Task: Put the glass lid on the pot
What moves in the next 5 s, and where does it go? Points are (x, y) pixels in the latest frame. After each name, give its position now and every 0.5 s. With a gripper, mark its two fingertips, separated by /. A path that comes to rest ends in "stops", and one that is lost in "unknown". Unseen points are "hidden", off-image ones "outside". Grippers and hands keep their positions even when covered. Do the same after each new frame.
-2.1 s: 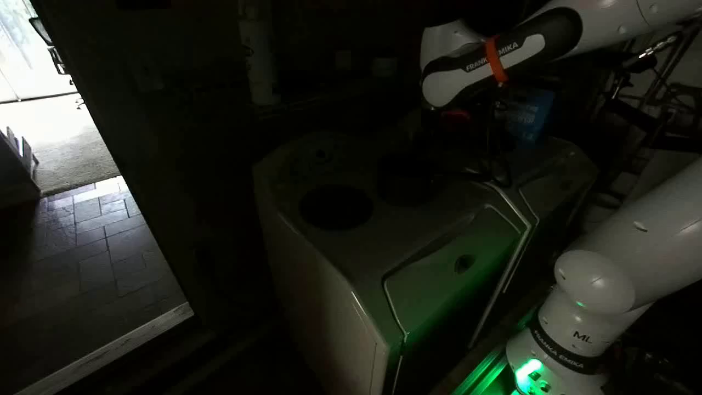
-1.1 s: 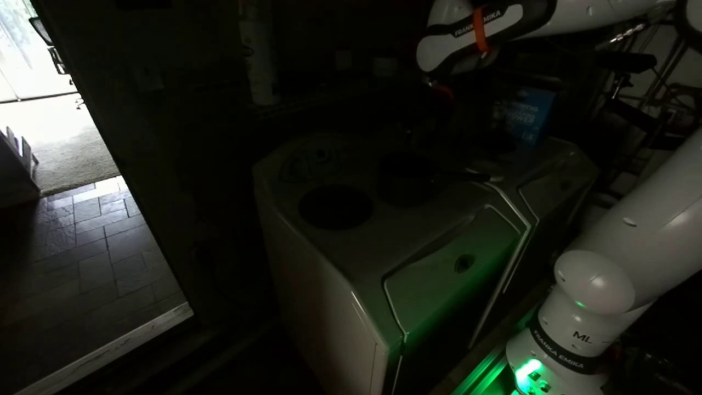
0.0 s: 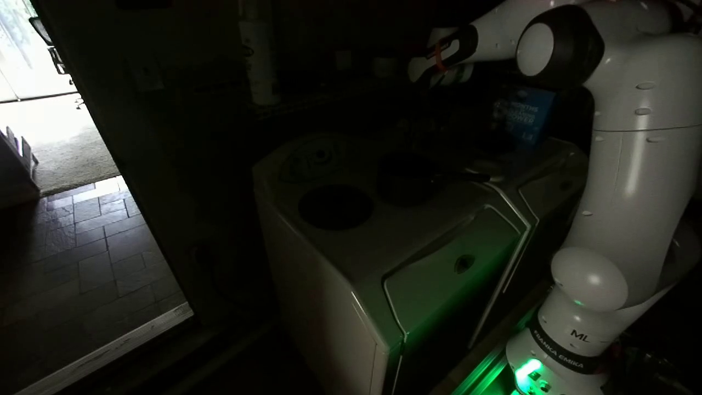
glass lid: (415, 153) (415, 153) (415, 153) (415, 153) (415, 153) (415, 153) (415, 153) (415, 152) (415, 146) (417, 135) (419, 132)
robot gripper: (417, 131)/(438, 135) (413, 133)/(432, 138) (410, 136)/(428, 140) (407, 142)/(425, 147) (406, 146)/(424, 150) (406, 146)/(423, 150) (411, 147)/(418, 149) (411, 147)/(418, 149) (412, 140)/(418, 142) (414, 129)/(420, 131) (415, 127)/(422, 129)

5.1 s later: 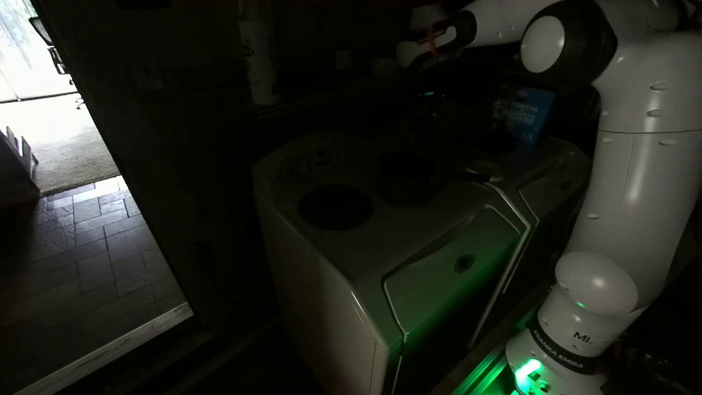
glass lid: (419, 132) (417, 141) (411, 156) (407, 162) stops
robot gripper: (416, 126)/(422, 128) (414, 136)/(422, 138) (408, 150)/(416, 153) (404, 156)/(412, 159) (404, 158)/(411, 160) stops

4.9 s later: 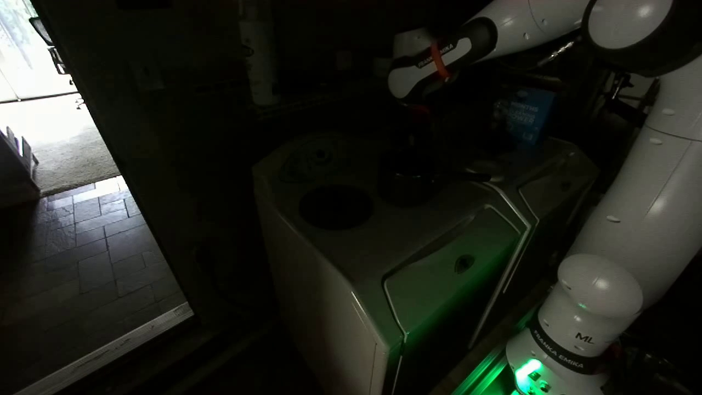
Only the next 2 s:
robot gripper: (404, 161)/(411, 163) (396, 159)/(420, 165) (400, 154)/(426, 160) (411, 138)/(437, 144) (417, 131)/(444, 137)

